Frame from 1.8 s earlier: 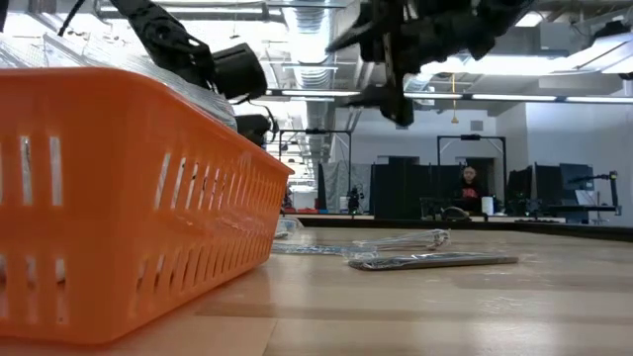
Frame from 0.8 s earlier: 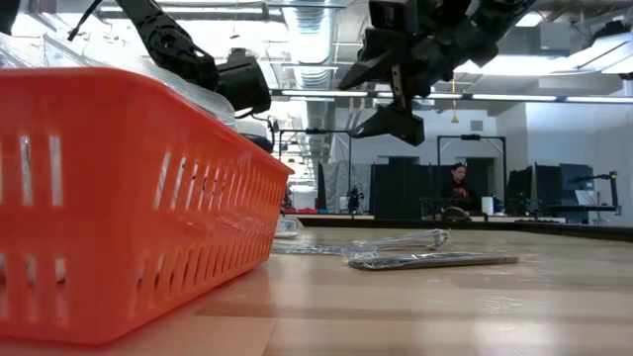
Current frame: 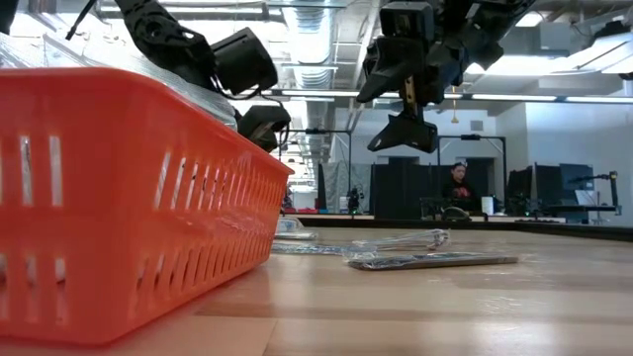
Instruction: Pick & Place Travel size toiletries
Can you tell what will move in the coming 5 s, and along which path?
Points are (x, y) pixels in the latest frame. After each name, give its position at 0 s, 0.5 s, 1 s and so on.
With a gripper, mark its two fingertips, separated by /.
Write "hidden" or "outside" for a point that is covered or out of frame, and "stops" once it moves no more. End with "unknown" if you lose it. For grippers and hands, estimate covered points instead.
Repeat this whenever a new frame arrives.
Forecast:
black comb in clear wrapper: (279, 236) (279, 236) (280, 236) (288, 237) (296, 237) (303, 238) (307, 239) stops
robot's left gripper: (264, 218)/(264, 218) (280, 207)/(280, 207) (262, 220)/(262, 220) (244, 230)/(244, 230) (266, 231)/(266, 231) (285, 201)/(285, 201) (286, 211)/(286, 211) (292, 232)/(292, 232) (288, 211)/(288, 211) (277, 219)/(277, 219) (268, 225)/(268, 225)
robot's right gripper: (359, 105)/(370, 149) (364, 102)/(368, 145) (353, 133)/(355, 145) (360, 126)/(358, 141) (368, 132)/(364, 146) (359, 161)/(350, 164) (339, 171)/(324, 164) (335, 204)/(322, 194) (339, 206)/(325, 197) (340, 226)/(325, 215) (338, 225)/(323, 214)

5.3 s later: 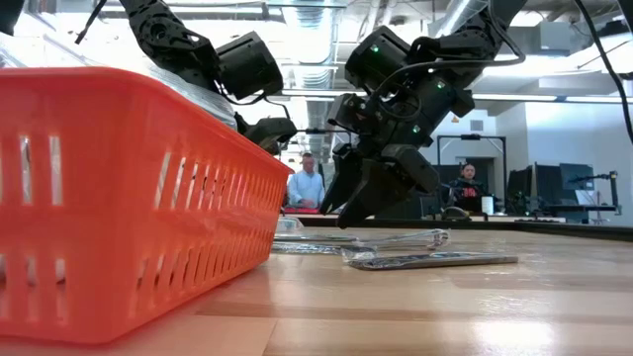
black comb in clear wrapper: (311, 239) (309, 238) (307, 231) (312, 239) (312, 239) (311, 239) (311, 238) (312, 232) (313, 225) (319, 218) (356, 178)
robot's left gripper: (266, 227)/(266, 227) (258, 243)/(258, 243) (251, 250)/(251, 250) (251, 249)/(251, 249) (281, 215)/(281, 215) (285, 214)/(285, 214) (270, 229)/(270, 229) (266, 241)/(266, 241) (264, 242)/(264, 242) (264, 243)/(264, 243) (256, 178)/(256, 178)
robot's right gripper: (338, 224)/(323, 213) (336, 223)/(321, 212) (337, 225)/(321, 213) (338, 227)/(322, 214) (338, 227)/(323, 214) (336, 225)/(320, 212) (335, 242)/(320, 227) (335, 244)/(320, 228) (333, 244)/(321, 231) (336, 245)/(336, 245) (378, 191)/(378, 191)

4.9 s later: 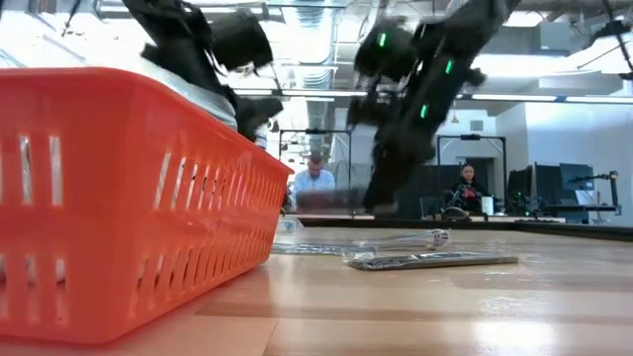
black comb in clear wrapper: (338, 200) (427, 93) hidden hidden hidden hidden hidden hidden hidden hidden hidden
robot's left gripper: (254, 198)/(254, 198) (258, 114)/(258, 114) (252, 81)/(252, 81) (253, 73)/(253, 73) (255, 74)/(255, 74) (255, 74)/(255, 74) (255, 72)/(255, 72) (255, 70)/(255, 70) (255, 69)/(255, 69) (256, 64)/(256, 64) (262, 74)/(262, 74)
robot's right gripper: (364, 211)/(364, 211) (440, 100)/(440, 100) outside outside outside outside outside outside outside (544, 44)/(559, 54) (528, 107)/(535, 112)

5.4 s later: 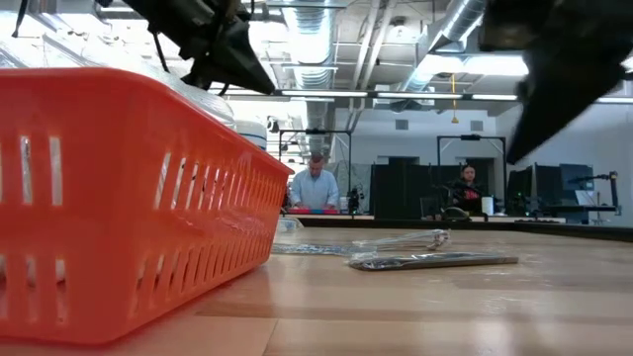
white toothbrush in clear wrapper: (402, 240) (402, 240) (402, 240) (402, 240) (402, 240) (403, 239) (411, 234) (419, 229) hidden hidden hidden
robot's left gripper: (273, 91)/(273, 91) (275, 98)/(275, 98) (276, 96)/(276, 96) (277, 92)/(277, 92) (277, 93)/(277, 93) (278, 92)/(278, 92) (278, 91)/(278, 91) (279, 90)/(279, 90) (281, 84)/(281, 84) (291, 58)/(291, 58) (291, 38)/(291, 38)
robot's right gripper: (508, 160)/(506, 164) (448, 168)/(440, 171) (417, 184)/(397, 186) (417, 207)/(391, 211) (417, 237)/(399, 236) (424, 254)/(403, 252) (419, 255)/(412, 255) (424, 237)/(423, 238) (481, 144)/(483, 147) outside outside

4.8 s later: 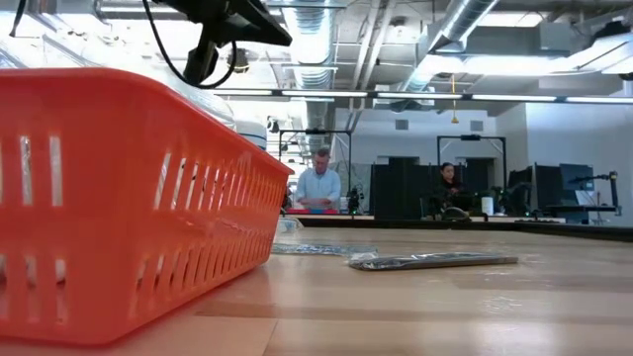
robot's left gripper: (291, 43)/(291, 43) (291, 29)/(291, 29) (293, 23)/(293, 23) (293, 19)/(293, 19) (293, 18)/(293, 18) (294, 17)/(294, 17) (294, 14)/(294, 14) (293, 15)/(293, 15) (293, 16)/(293, 16) (277, 58)/(277, 58) (267, 93)/(267, 93)
robot's right gripper: outside outside outside outside outside outside outside outside outside (619, 145)/(619, 145) (410, 95)/(410, 95)

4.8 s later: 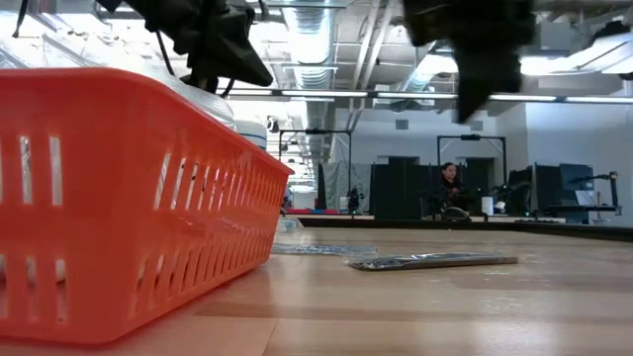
robot's left gripper: (271, 83)/(271, 83) (243, 121)/(243, 121) (189, 166)/(189, 166) (204, 167)/(205, 167) (236, 153)/(237, 152) (249, 144)/(249, 144) (222, 180)/(222, 180) (223, 189)/(223, 189) (229, 176)/(230, 176) (227, 178)/(228, 177) (195, 187)/(195, 187)
robot's right gripper: (464, 126)/(464, 126) (367, 62)/(367, 62) (337, 35)/(337, 35) (337, 53)/(337, 53) (338, 57)/(338, 57) (339, 56)/(339, 56) stops

